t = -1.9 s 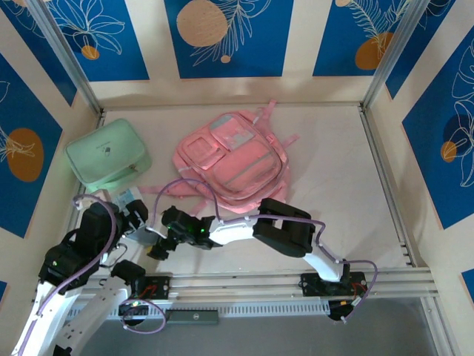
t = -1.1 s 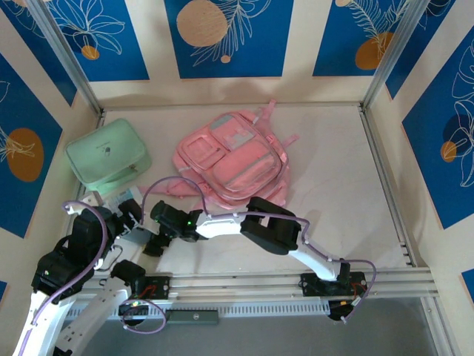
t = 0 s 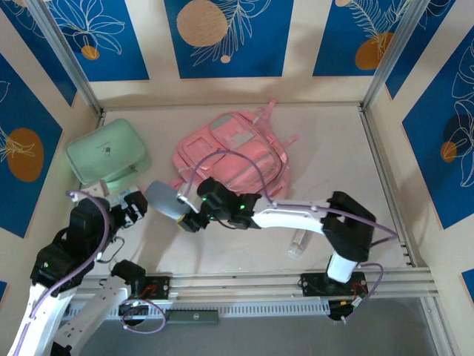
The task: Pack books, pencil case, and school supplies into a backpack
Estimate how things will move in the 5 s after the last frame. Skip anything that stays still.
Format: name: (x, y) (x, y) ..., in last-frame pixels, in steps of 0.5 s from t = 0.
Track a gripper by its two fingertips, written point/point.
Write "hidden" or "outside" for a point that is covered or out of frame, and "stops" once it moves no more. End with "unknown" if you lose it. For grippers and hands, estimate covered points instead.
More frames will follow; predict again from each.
pink backpack: (232, 161) (232, 161) (232, 161) (231, 161) (231, 160) (231, 161) (233, 165) (236, 168) stops
blue-grey case: (167, 200) (218, 188) (270, 175) (301, 168) (300, 168) (297, 170) (277, 174) (253, 179) (243, 182) hidden hidden
left gripper: (138, 195)/(144, 210) (181, 192)/(184, 206) (224, 189)/(224, 201) (252, 185)/(249, 195) (256, 179)/(253, 187) (253, 161)/(250, 166) (248, 156)/(246, 160) (243, 155)/(242, 159) (241, 154)/(240, 159) (243, 155)/(241, 161) (246, 158)/(245, 170)
right gripper: (178, 221)/(182, 214) (222, 208)/(226, 200) (267, 195)/(269, 187) (293, 187)/(295, 179) (293, 188)/(295, 179) (290, 189)/(292, 181) (276, 187)/(277, 179) (258, 184)/(260, 176) (250, 186)/(251, 178) (249, 185)/(250, 176) (261, 190)/(263, 179)

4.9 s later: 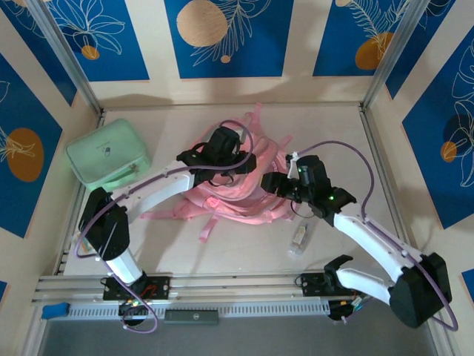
left gripper: (251, 156)/(250, 168) (226, 165)/(226, 177) (200, 174)/(202, 185) (201, 178)/(204, 188) (221, 187)/(221, 191) (211, 187)/(211, 191) (208, 194)/(208, 197) stops
right gripper: (263, 188)/(265, 177) (252, 198)/(254, 187) (241, 209)/(242, 197) (247, 201)/(249, 191) (253, 186)/(254, 177) (225, 203)/(227, 193) (217, 198)/(220, 189) (215, 197)/(218, 188) (213, 196)/(217, 188) (212, 195)/(216, 189) (216, 195)/(219, 188)

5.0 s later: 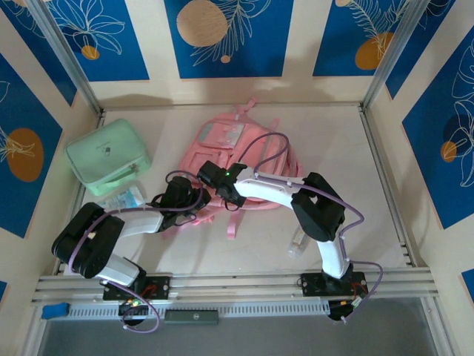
left gripper: (208, 196)/(208, 200) (208, 196)/(208, 200) (203, 191)/(203, 195) (198, 187)/(198, 191) (199, 187)/(199, 191) (200, 188)/(200, 191) (201, 188)/(201, 191) (202, 179)/(202, 183) (202, 178)/(204, 187) (213, 187)/(213, 198) (218, 195)/(218, 200)
right gripper: (216, 195)/(219, 188) (213, 193)/(216, 187) (222, 201)/(224, 195) (231, 208)/(232, 202) (227, 202)/(229, 195) (223, 201)/(226, 195) (228, 205)/(229, 200) (236, 210)/(236, 206) (231, 216)/(231, 212) stops

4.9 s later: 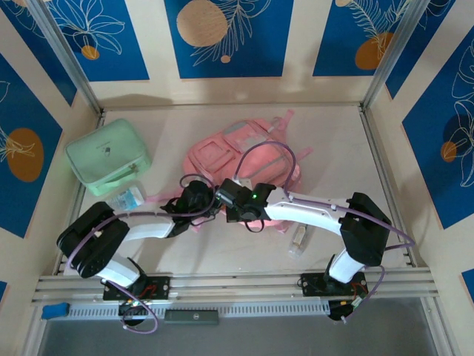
pink backpack: (242, 170) (238, 172) (241, 174) (238, 174) stops
left gripper: (219, 197)/(218, 202) (214, 188)/(215, 191) (208, 179)/(208, 182) (202, 174)/(202, 178) (200, 177)/(201, 184) (211, 188)/(211, 198) (222, 199)/(221, 206) (208, 199)/(206, 203) (194, 180)/(193, 186) (208, 188)/(207, 196) (222, 200)/(221, 208)
right gripper: (227, 219)/(227, 214) (238, 216)/(238, 211) (235, 214)/(235, 210) (245, 210)/(244, 205) (239, 216)/(238, 212) (234, 221)/(234, 217) stops

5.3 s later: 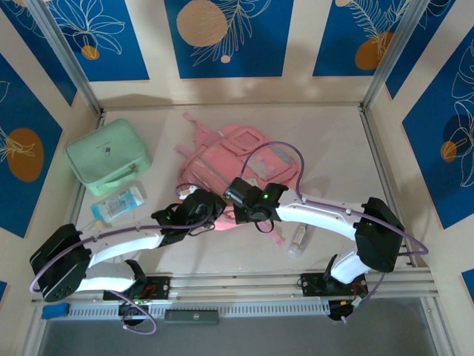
pink backpack: (236, 176) (235, 174) (233, 174) (232, 174) (230, 174) (224, 175) stops
left gripper: (224, 203)/(221, 208) (210, 196)/(208, 200) (204, 189)/(204, 200) (212, 187)/(212, 198) (217, 188)/(216, 200) (230, 196)/(229, 208) (231, 197)/(228, 207) (230, 201)/(226, 210) (228, 202)/(225, 210) (224, 202)/(221, 208) (230, 198)/(227, 205)
right gripper: (237, 220)/(236, 216) (253, 203)/(253, 198) (256, 196)/(258, 185) (252, 189)/(241, 178) (244, 188)/(237, 179) (240, 189)/(235, 182) stops

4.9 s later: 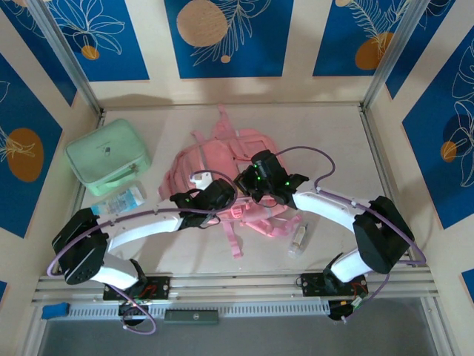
pink backpack: (223, 176) (224, 176) (230, 174) (230, 174) (229, 174) (233, 173) (233, 172) (233, 173) stops
left gripper: (233, 198)/(230, 205) (216, 200)/(213, 205) (213, 202)/(211, 207) (217, 203)/(215, 208) (221, 208)/(219, 212) (235, 204)/(233, 209) (223, 204)/(220, 208) (226, 206)/(224, 210) (233, 210)/(231, 214) (229, 207)/(227, 211) (217, 208)/(215, 213)
right gripper: (239, 191)/(235, 182) (240, 188)/(235, 182) (245, 181)/(240, 175) (236, 197)/(225, 185) (234, 191)/(230, 187) (251, 178)/(247, 173) (253, 180)/(243, 171) (245, 197)/(235, 187) (247, 191)/(243, 188) (258, 180)/(256, 177) (258, 177)/(255, 174)

